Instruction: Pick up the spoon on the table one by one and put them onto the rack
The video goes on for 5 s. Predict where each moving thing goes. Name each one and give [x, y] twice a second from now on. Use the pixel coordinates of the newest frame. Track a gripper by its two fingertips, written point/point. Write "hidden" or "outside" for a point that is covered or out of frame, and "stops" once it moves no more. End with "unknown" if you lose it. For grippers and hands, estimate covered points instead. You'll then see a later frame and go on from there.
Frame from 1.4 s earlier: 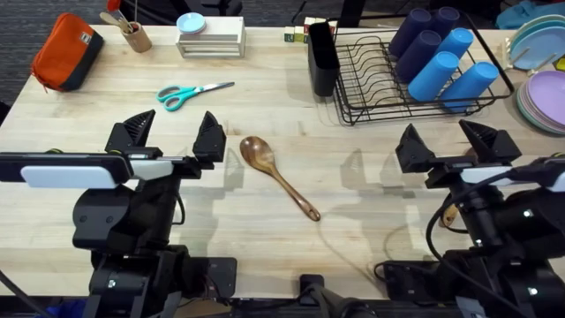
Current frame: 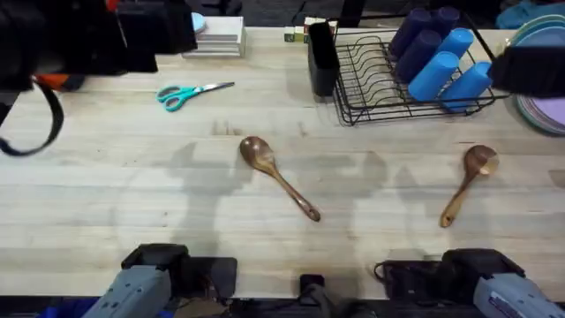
two-tone wooden spoon: [469, 182] [469, 182] [469, 182] [469, 182] [469, 182] [469, 182] [469, 182] [469, 182] [469, 182] [466, 181] [477, 166]
right gripper: [495, 69]/[563, 84] [510, 88]/[563, 107] [524, 106]/[563, 130] [538, 117]/[563, 148] [521, 111]/[563, 151] [485, 134]/[540, 177] [456, 147]/[510, 187] [441, 152]/[487, 190] [445, 161]/[476, 188] [455, 172]/[468, 184] [471, 163]/[477, 171]

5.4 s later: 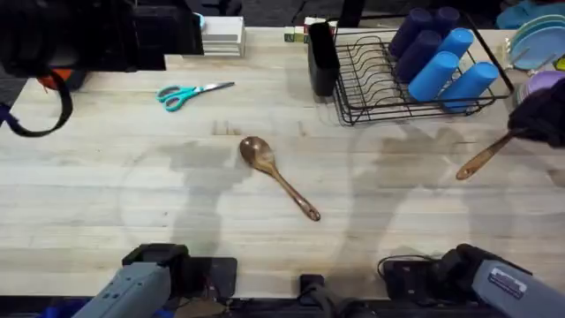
two-tone wooden spoon: [509, 135] [491, 55] [428, 18] [386, 3] [358, 4] [330, 4] [324, 6] [323, 8] [323, 13] [322, 17] [322, 18]
left gripper: [102, 37]/[192, 29] [102, 37]/[192, 29] [102, 37]/[192, 29] [102, 37]/[192, 29] [102, 37]/[192, 29] [102, 37]/[192, 29] [104, 37]/[194, 30] [107, 36]/[197, 31] [108, 36]/[198, 31] [108, 36]/[198, 31] [111, 42]/[203, 31]
right gripper: [508, 128]/[515, 136] [491, 42]/[501, 49] outside outside outside [321, 1]/[332, 3] [320, 2]/[331, 4] [319, 5]/[330, 6] [318, 11]/[329, 12] [316, 15]/[334, 17] [340, 23]/[375, 28]

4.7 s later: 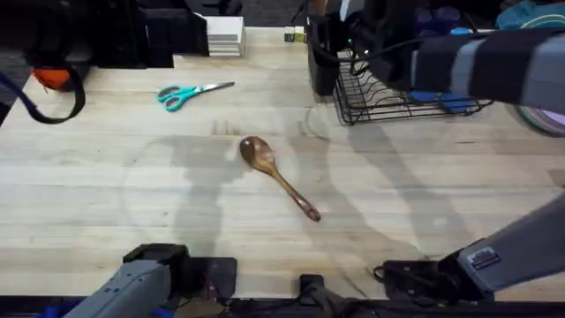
dark wooden spoon: [275, 174] [275, 174] [275, 174] [275, 174] [275, 174] [275, 174] [275, 174] [275, 174] [275, 174] [275, 174] [276, 162]
left gripper: [108, 36]/[198, 31] [113, 46]/[207, 31] [118, 55]/[215, 31] [143, 87]/[241, 49] [181, 129]/[269, 80] [212, 153]/[287, 105] [231, 167]/[296, 120] [248, 179]/[300, 135] [255, 177]/[292, 147] [262, 176]/[285, 158] [267, 162]/[280, 153]
right gripper: [315, 16]/[338, 19] [356, 28]/[400, 33] [397, 40]/[462, 48] [418, 51]/[495, 63] stops

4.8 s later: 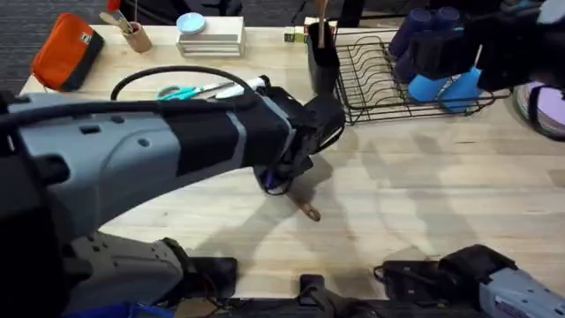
dark wooden spoon: [275, 174] [276, 144] [276, 113] [276, 83] [285, 45] [295, 26] [304, 13] hidden hidden hidden hidden
left gripper: [267, 175]/[280, 165] [268, 142]/[281, 134] [269, 108]/[282, 103] [270, 75]/[283, 72] [280, 39]/[292, 35] [289, 21]/[301, 18] [298, 8]/[310, 6] [306, 5]/[318, 4] [313, 10]/[324, 8] [309, 8]/[320, 7] [308, 11]/[319, 9]

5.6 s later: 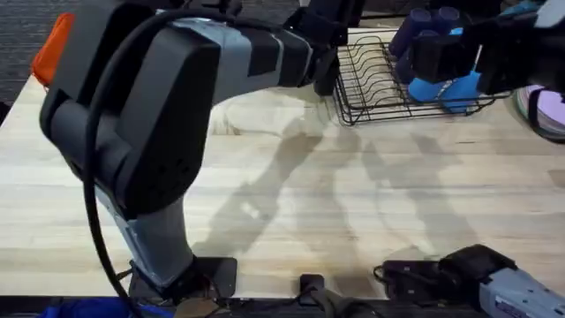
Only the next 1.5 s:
left gripper: [295, 25]/[344, 7] [250, 24]/[314, 6] [204, 23]/[284, 6] [159, 22]/[254, 5]
right gripper: [417, 55]/[494, 65] [415, 64]/[493, 73] [414, 73]/[491, 80] [412, 82]/[489, 87]

